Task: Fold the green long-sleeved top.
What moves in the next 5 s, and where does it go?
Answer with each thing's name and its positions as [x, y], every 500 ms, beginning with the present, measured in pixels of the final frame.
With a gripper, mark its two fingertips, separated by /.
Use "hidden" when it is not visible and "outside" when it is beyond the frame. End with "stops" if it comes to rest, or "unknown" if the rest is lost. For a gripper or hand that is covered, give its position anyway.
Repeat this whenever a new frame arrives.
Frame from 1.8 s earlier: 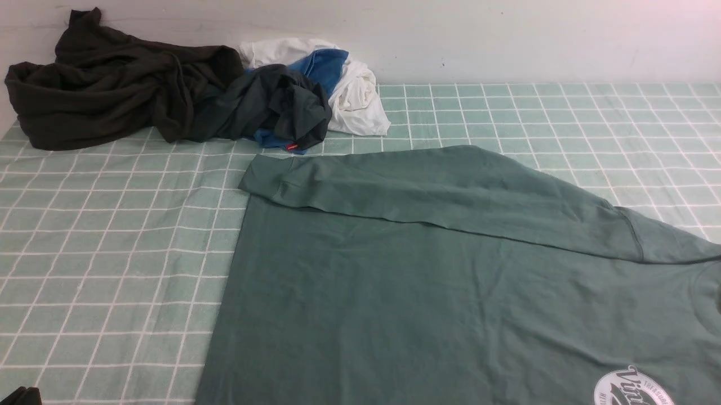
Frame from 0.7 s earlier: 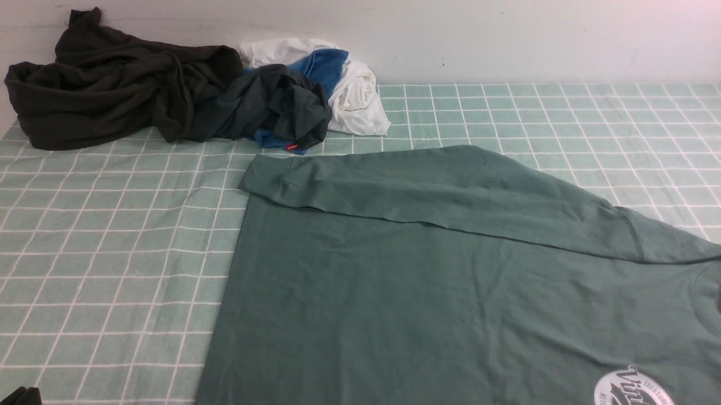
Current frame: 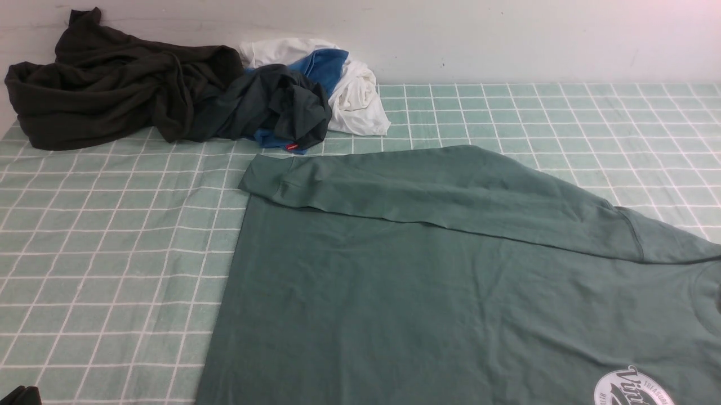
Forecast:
robot's left gripper: [33, 402]/[34, 402] [53, 364]/[53, 364] [31, 347]/[31, 347] [66, 206]/[67, 206] [138, 341]/[138, 341] outside outside [290, 261]/[291, 264] [314, 232]/[318, 239] [230, 175]/[262, 190] [233, 183]/[259, 186]
robot's right gripper: outside outside outside outside [648, 365]/[648, 365] outside outside [654, 381]/[654, 381] [715, 354]/[715, 354] [692, 308]/[692, 308] [671, 254]/[671, 254]

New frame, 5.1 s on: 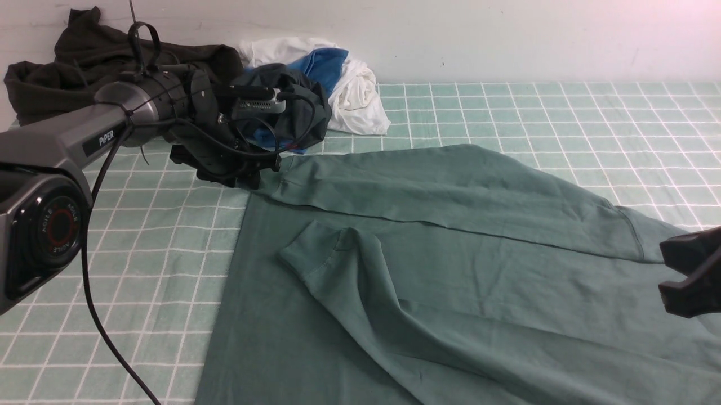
robot's left gripper: [240, 183]/[258, 185] [253, 159]/[254, 159] [313, 67]/[315, 67] [220, 343]/[226, 345] outside outside outside outside outside outside outside
robot's right gripper: [671, 253]/[671, 253] [674, 262]/[674, 262] [676, 277]/[676, 277] [692, 288]/[692, 288] [682, 386]/[682, 386] outside outside outside outside outside outside

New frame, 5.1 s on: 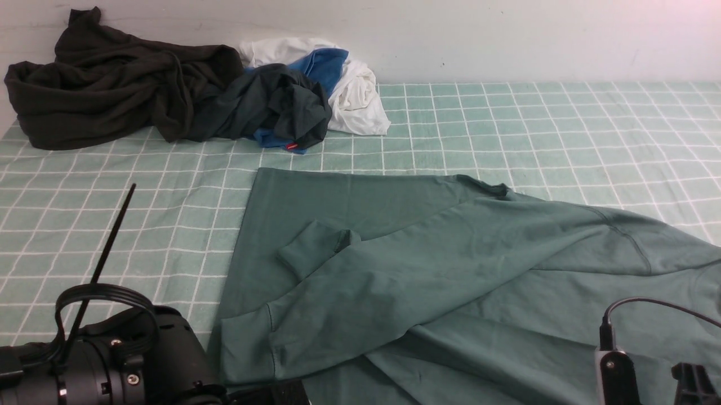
green long-sleeved top: [464, 299] [465, 298] [464, 252] [460, 231] stops
robot's left gripper: outside outside [243, 186]/[244, 188] [256, 144]/[260, 149] [233, 139]/[257, 153] [266, 219]/[266, 219] [258, 229]/[258, 229] [226, 290]/[226, 290] stops
robot's right gripper: outside outside [647, 209]/[649, 206] [576, 182]/[580, 177] [595, 148]/[632, 134] [489, 206]/[518, 201] [492, 132]/[518, 133] [662, 179]/[691, 179] [713, 258]/outside [713, 268]/outside outside

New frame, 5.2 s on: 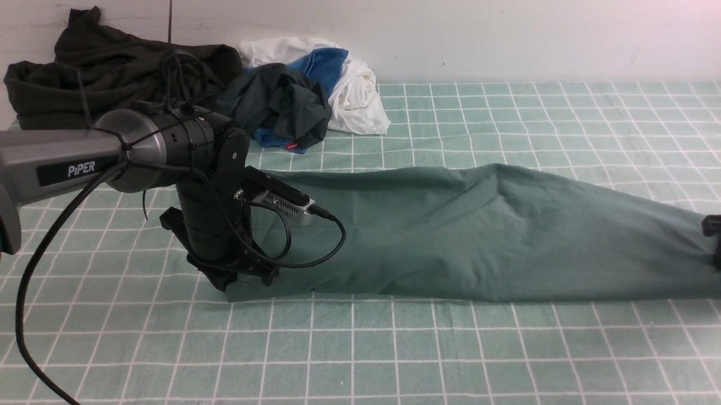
green long-sleeved top: [462, 235] [441, 236] [421, 237] [404, 237] stops
robot's left gripper: [224, 286]/[224, 286] [200, 221]/[200, 221] [62, 104]/[62, 104] outside outside outside stops
robot's right gripper: [718, 268]/outside outside [490, 77]/[493, 76] [280, 173]/[309, 165] [367, 87]/[393, 71] [577, 129]/[577, 128] [646, 220]/[646, 220] [647, 225]/[647, 225] outside outside outside

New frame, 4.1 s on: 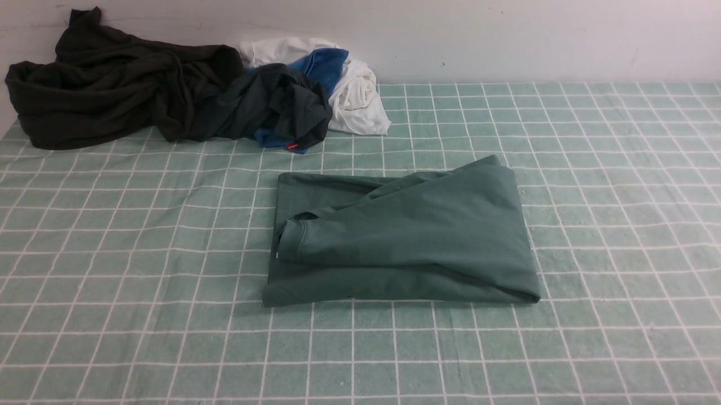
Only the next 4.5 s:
robot's left gripper: outside outside outside outside [20, 400]/[20, 400] [15, 404]/[15, 404] stops

